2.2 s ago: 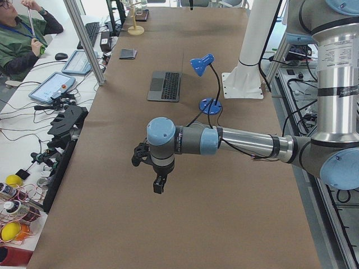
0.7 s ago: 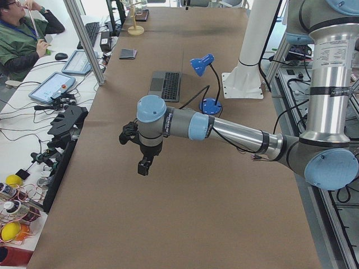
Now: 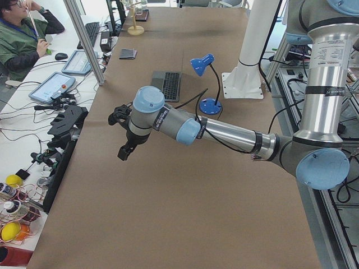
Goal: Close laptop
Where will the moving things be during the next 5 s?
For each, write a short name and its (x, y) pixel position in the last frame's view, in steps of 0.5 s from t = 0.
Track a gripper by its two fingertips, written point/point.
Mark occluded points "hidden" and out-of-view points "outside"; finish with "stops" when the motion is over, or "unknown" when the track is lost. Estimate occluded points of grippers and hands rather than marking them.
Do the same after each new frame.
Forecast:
robot's left gripper: (125, 158)/(139, 143) (127, 153)/(142, 138) (140, 136)/(151, 120) (153, 119)/(160, 103) (163, 102)/(169, 87) (172, 95)/(179, 81) (183, 87)/(184, 83) (189, 84)/(189, 84) (191, 82)/(191, 82) (191, 77)/(191, 77) (190, 77)/(190, 77)
robot's right gripper: (180, 7)/(177, 2) (180, 7)/(177, 3) (181, 8)/(179, 6) (181, 14)/(180, 12) (186, 22)/(185, 22) (193, 30)/(193, 30) (199, 36)/(199, 36) (199, 43)/(199, 43) (199, 49)/(199, 49) (192, 52)/(192, 52) (187, 53)/(187, 53)

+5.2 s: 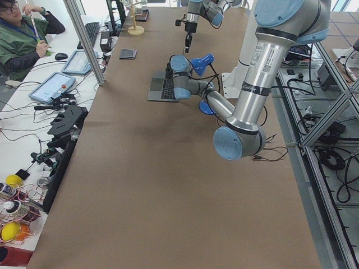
robot's left gripper: (189, 78)/(189, 78) (184, 78)/(184, 78) (177, 77)/(177, 77) (168, 78)/(168, 78) (160, 80)/(160, 80) (154, 82)/(154, 82) (150, 87)/(150, 87) (149, 93)/(149, 93) (149, 95)/(149, 95) (150, 89)/(150, 89) (147, 92)/(149, 87)
robot's right gripper: (186, 53)/(186, 53) (181, 52)/(181, 52) (176, 53)/(176, 53) (171, 54)/(171, 54) (165, 56)/(165, 56) (160, 60)/(160, 60) (158, 63)/(158, 63) (157, 66)/(157, 66) (158, 68)/(158, 68) (157, 62)/(157, 62) (156, 47)/(158, 45)

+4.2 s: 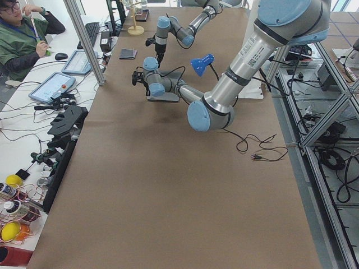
robot's left gripper: (149, 93)/(149, 93) (150, 88)/(150, 87) (144, 98)/(147, 89) (134, 129)/(143, 116) (144, 174)/(155, 158) (157, 194)/(165, 175) (162, 200)/(170, 180) (165, 201)/(172, 181) (166, 200)/(173, 181) stops
robot's right gripper: (158, 67)/(158, 67) (157, 56)/(157, 56) (158, 41)/(159, 38) (168, 23)/(168, 18) (179, 6)/(178, 1) (188, 6)/(187, 0) (191, 8)/(189, 3) stops

